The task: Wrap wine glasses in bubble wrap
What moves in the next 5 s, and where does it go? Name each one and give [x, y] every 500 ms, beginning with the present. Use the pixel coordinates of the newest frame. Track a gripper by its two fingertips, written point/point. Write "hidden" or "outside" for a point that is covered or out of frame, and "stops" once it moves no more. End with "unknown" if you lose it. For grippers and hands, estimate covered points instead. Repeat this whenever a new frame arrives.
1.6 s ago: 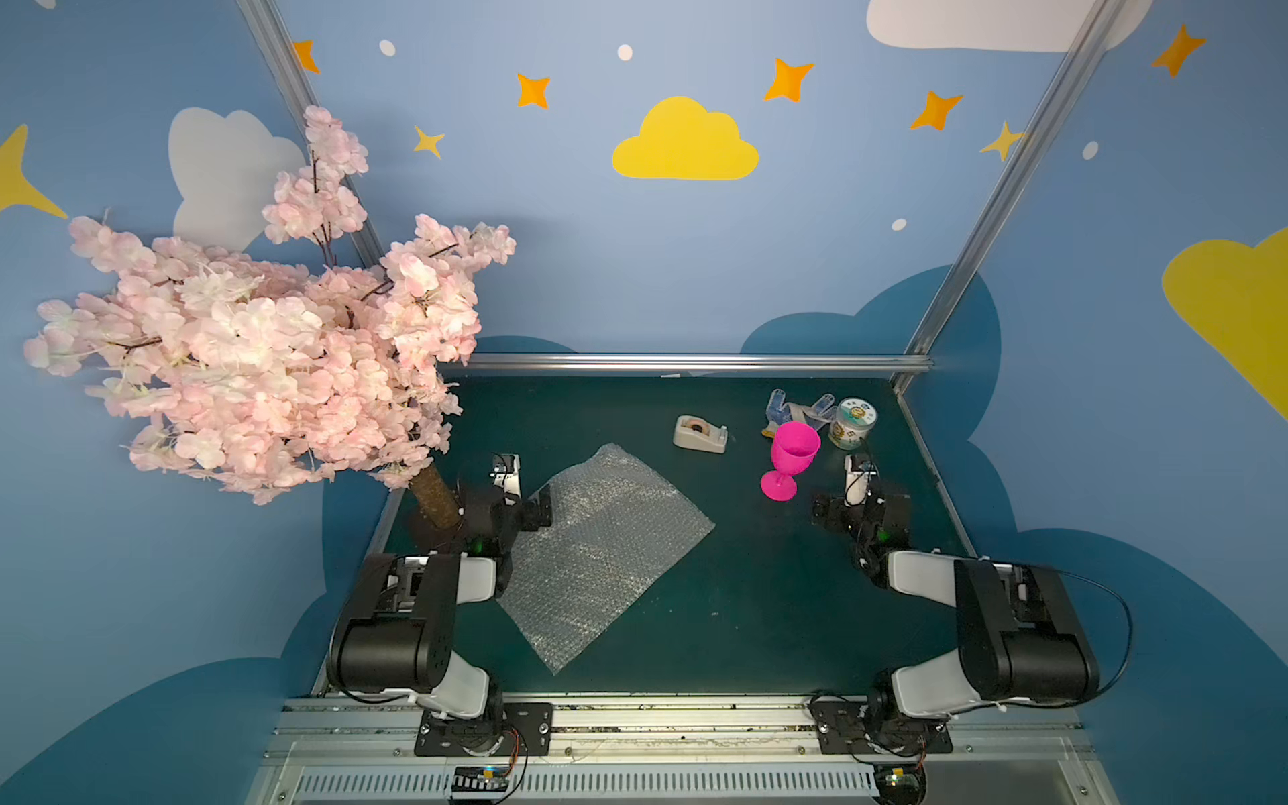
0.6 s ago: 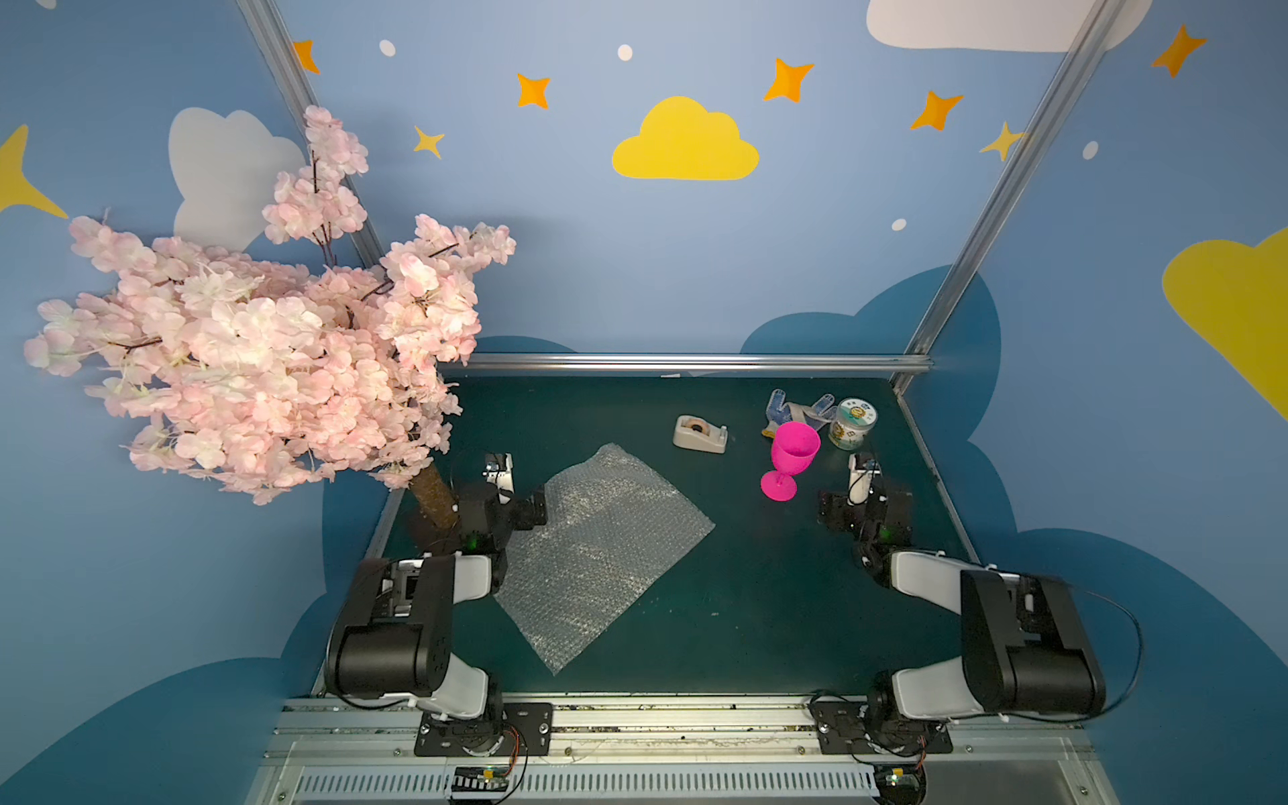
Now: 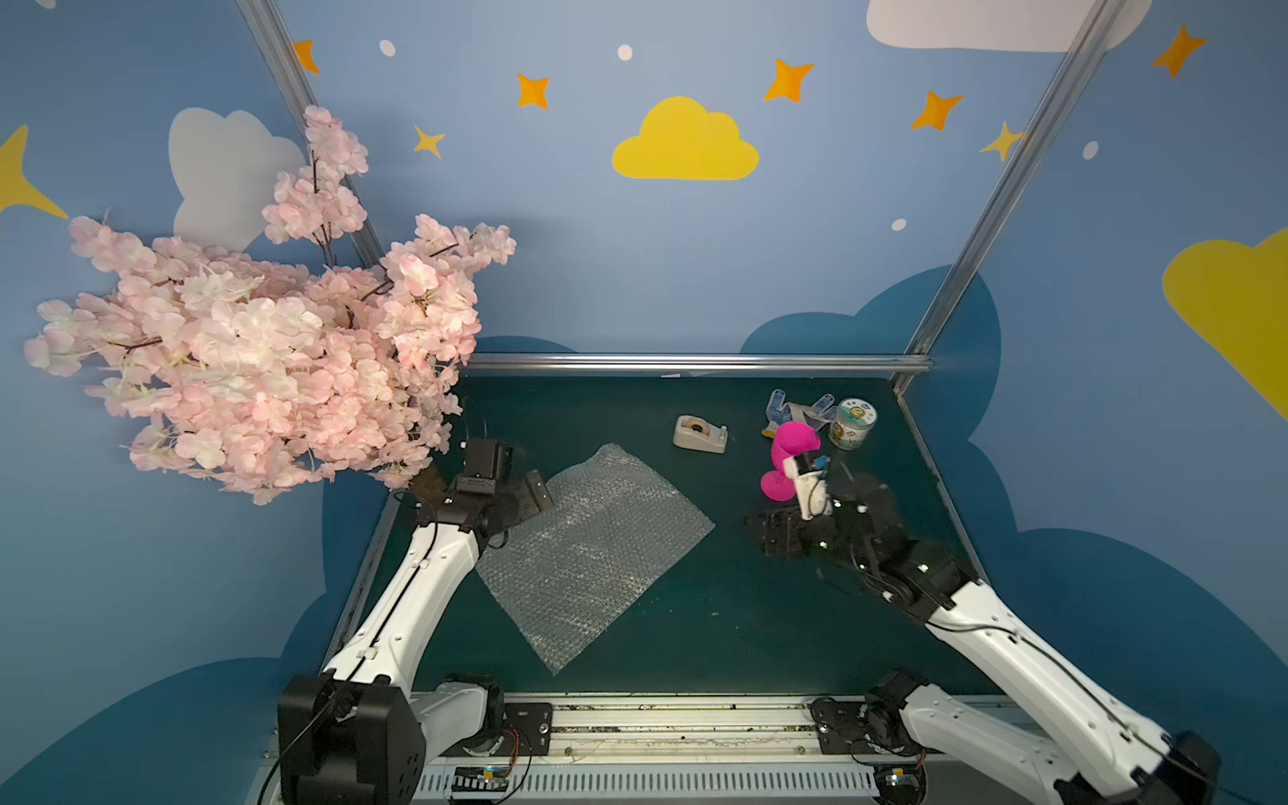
bubble wrap sheet: [592, 553] [592, 553] [592, 553] [590, 557] [657, 568] [686, 561] [684, 557] [677, 556] stops
robot's left gripper: [492, 517]/[540, 493] [499, 587]/[549, 561] [502, 569]/[552, 545] [503, 560]/[554, 538] [549, 571]/[599, 561] [553, 565]/[601, 555] [591, 504]/[629, 493] [594, 496]/[619, 484] [580, 516]/[606, 502] [570, 502]/[606, 485] [578, 506]/[617, 495]
robot's right gripper: [745, 518]/[781, 511] [668, 516]/[697, 505] [681, 518]/[699, 511] [694, 532]/[694, 532] [771, 597]/[771, 597] [790, 610]/[794, 612] [768, 536]/[790, 543] [715, 499]/[731, 498] [727, 510]/[747, 510] [755, 475]/[785, 476] [838, 437]/[866, 445]

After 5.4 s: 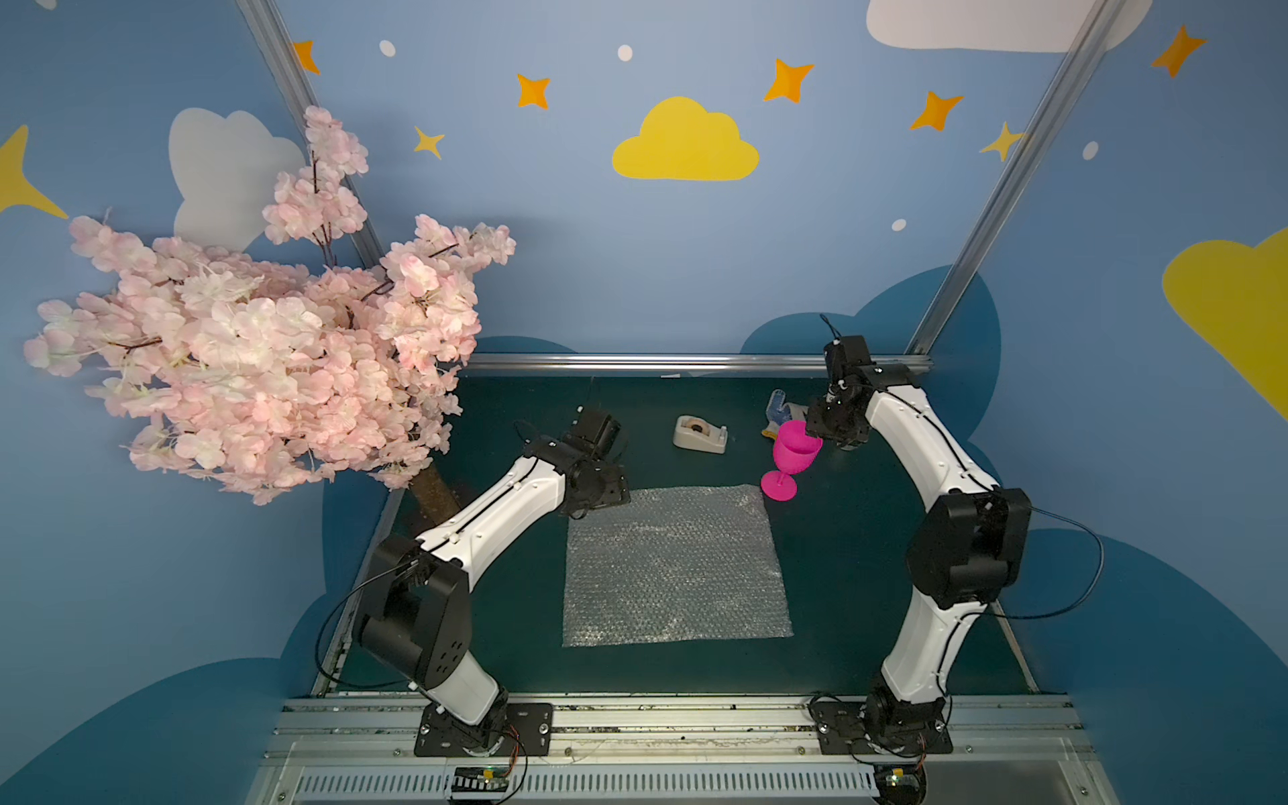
pink wine glass: [793, 459] [791, 453] [750, 478] [665, 566] [649, 567] [655, 557] [656, 556] [654, 556] [647, 554] [637, 564] [630, 572]
robot's left gripper: [581, 502]/[621, 494] [594, 495]/[629, 494] [601, 486]/[634, 485] [571, 500]/[606, 494] [577, 508]/[611, 503] [609, 545]/[640, 543] [633, 578]/[653, 580] [639, 587]/[649, 589] [641, 584]/[645, 584] [625, 602]/[629, 602] [624, 604]/[630, 604]
robot's right gripper: [814, 431]/[837, 436] [826, 444]/[826, 444] [747, 480]/[747, 479] [666, 555]/[666, 555] [658, 542]/[668, 535] [691, 483]/[706, 480] [712, 511]/[725, 512] stops

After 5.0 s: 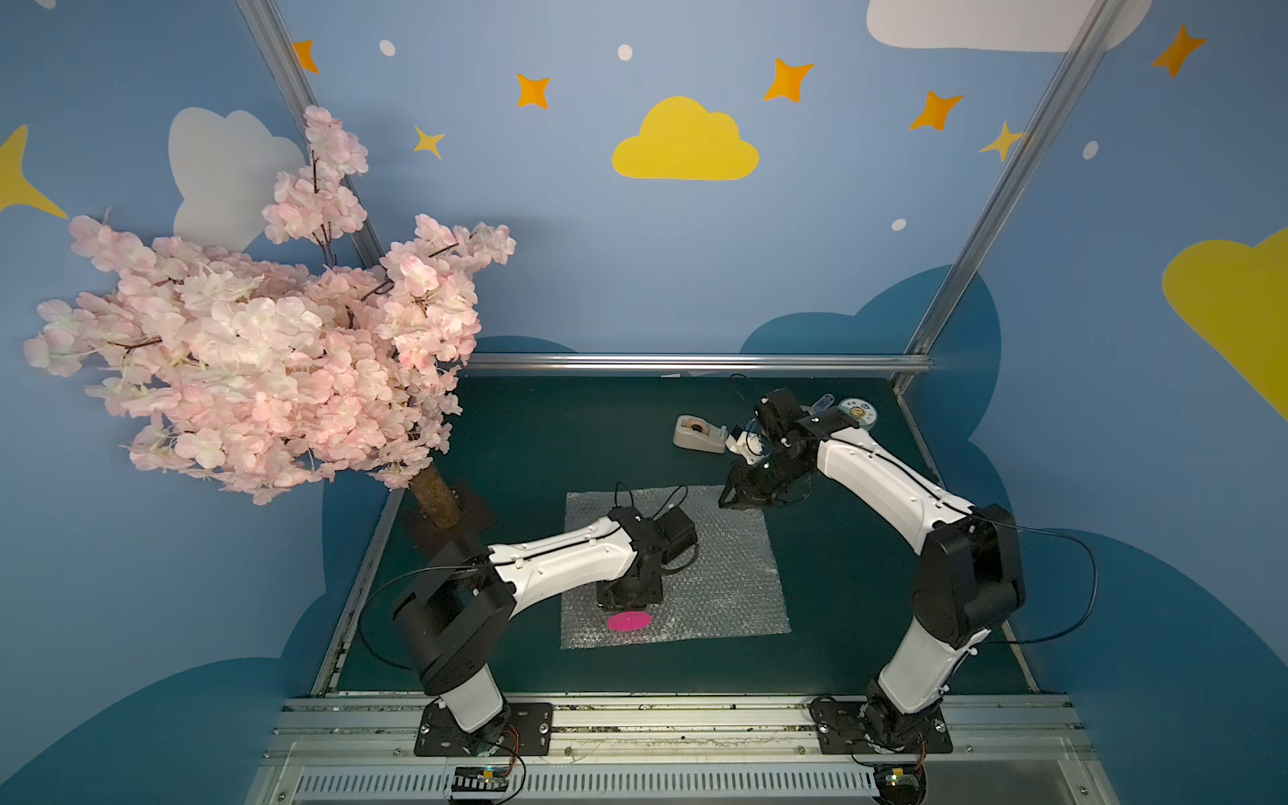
bubble wrap sheet: [672, 566] [672, 566] [672, 566] [672, 566] [672, 566] [679, 566] [690, 565] [700, 561] stops
pink wine glass: [630, 572] [628, 574] [628, 574] [628, 574] [628, 574] [632, 571] [643, 567] [655, 566] stops
robot's left gripper: [624, 604]/[629, 604] [612, 596]/[638, 595] [560, 570]/[588, 559] [554, 588]/[575, 578] [559, 594]/[573, 587] [578, 582]/[580, 581] [626, 553]/[626, 553] [668, 559]/[669, 559] [681, 557]/[682, 557] [684, 557]/[685, 557] [653, 547]/[681, 537]
robot's right gripper: [720, 505]/[730, 507] [720, 502]/[734, 504] [726, 473]/[742, 477] [726, 478]/[740, 483] [704, 496]/[718, 501] [644, 538]/[656, 539] [646, 558]/[654, 560] [681, 553]/[690, 557] [680, 579]/[691, 585] [676, 580]/[678, 581] [680, 580]/[680, 580]

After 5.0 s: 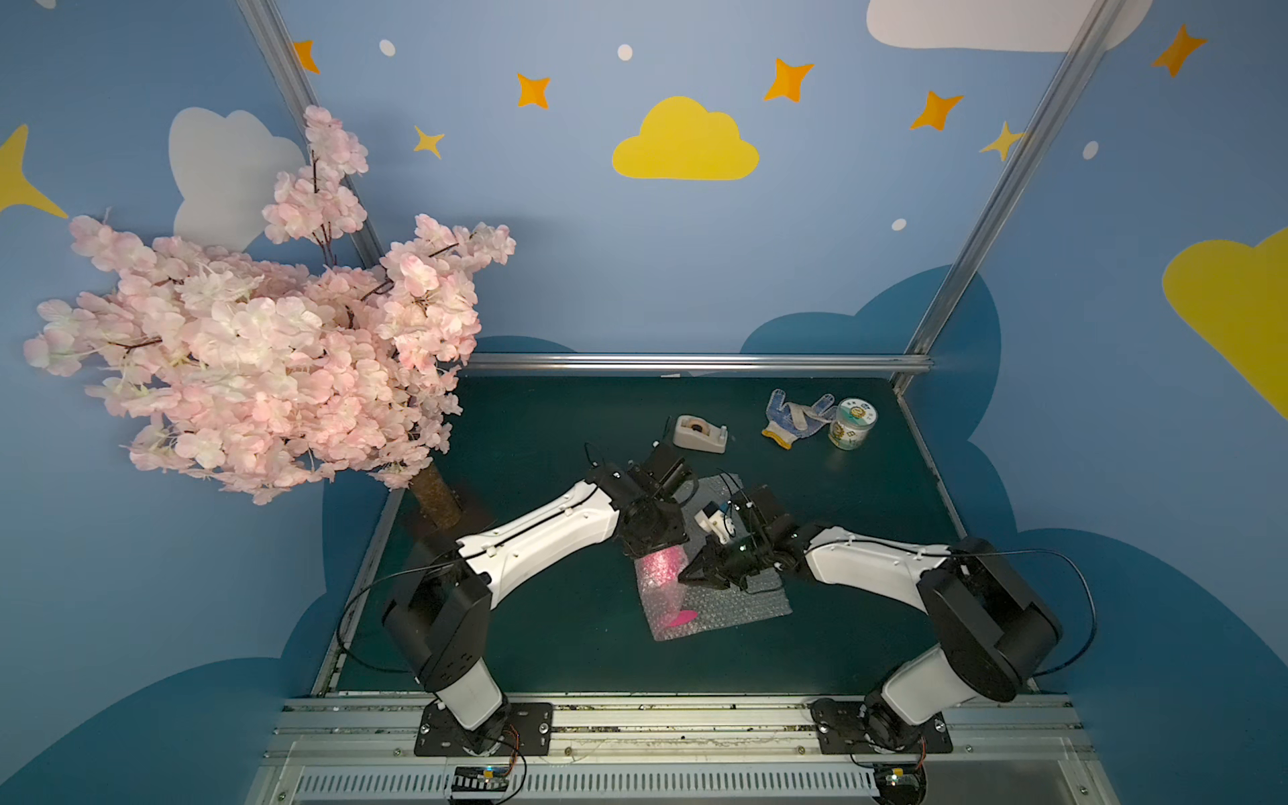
robot's left gripper: [653, 547]/[681, 537] [622, 548]/[673, 540] [629, 544]/[677, 542] [632, 542]/[678, 540] [628, 540]/[675, 538] [631, 536]/[676, 535] [635, 536]/[680, 535] [637, 538]/[683, 535] [628, 512]/[676, 501] [652, 527]/[696, 524] [656, 528]/[701, 528]
robot's right gripper: [680, 580]/[680, 580] [683, 577]/[683, 577] [688, 577]/[691, 578] [705, 549]/[712, 552] [696, 592]/[698, 593] [696, 579]/[707, 582] [670, 593]/[702, 579] [649, 604]/[682, 587] [664, 604]/[693, 592] [683, 593]/[707, 587] [684, 586]/[704, 580]

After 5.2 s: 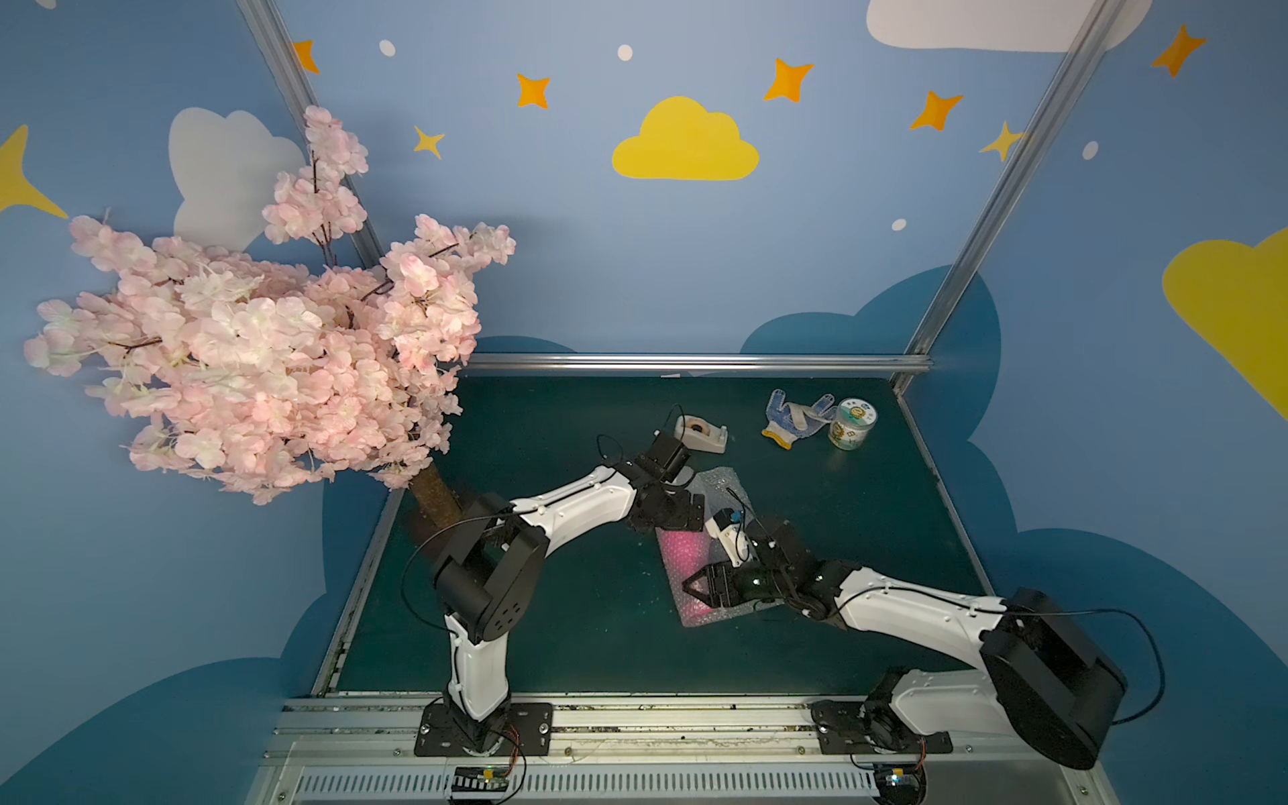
bubble wrap sheet: [710, 547] [710, 549] [704, 549] [700, 549] [695, 548] [687, 545] [680, 543] [674, 542] stops
robot's right gripper: [685, 586]/[705, 581] [730, 554]/[755, 559] [756, 545]/[776, 555] [735, 541]/[750, 550] [729, 554]/[736, 559] [730, 556]/[730, 556] [702, 543]/[702, 543] [693, 547]/[693, 547] [688, 543]/[688, 543] [677, 544]/[677, 544] [667, 543]/[667, 543]

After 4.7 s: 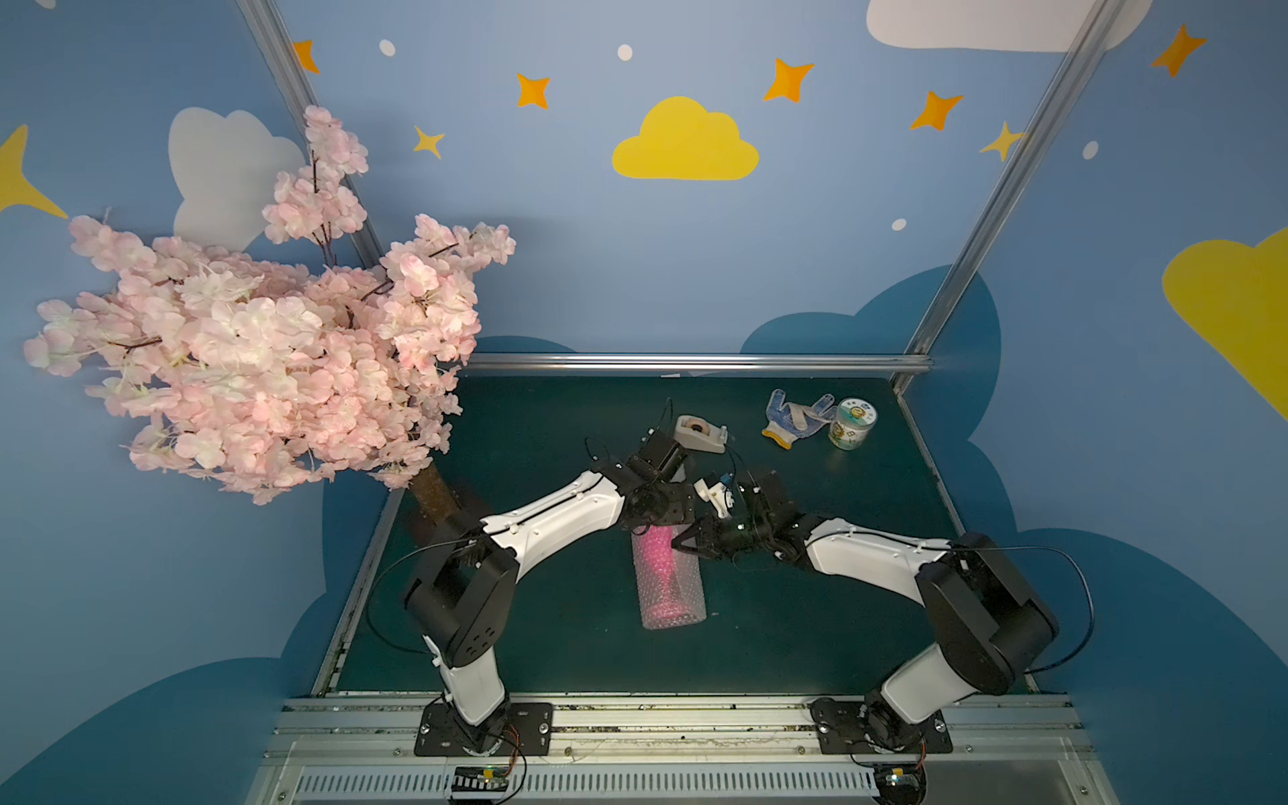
robot's left gripper: [648, 516]/[691, 511] [654, 515]/[682, 512] [653, 518]/[674, 515] stops
robot's right gripper: [672, 545]/[672, 545] [664, 541]/[664, 541] [659, 544]/[659, 544] [653, 543]/[657, 545] [663, 545]/[667, 547] [661, 568]/[666, 570] [711, 513]/[722, 521] [744, 465]/[758, 480] [744, 444]/[752, 463] [738, 422]/[740, 440] [733, 421]/[733, 440]

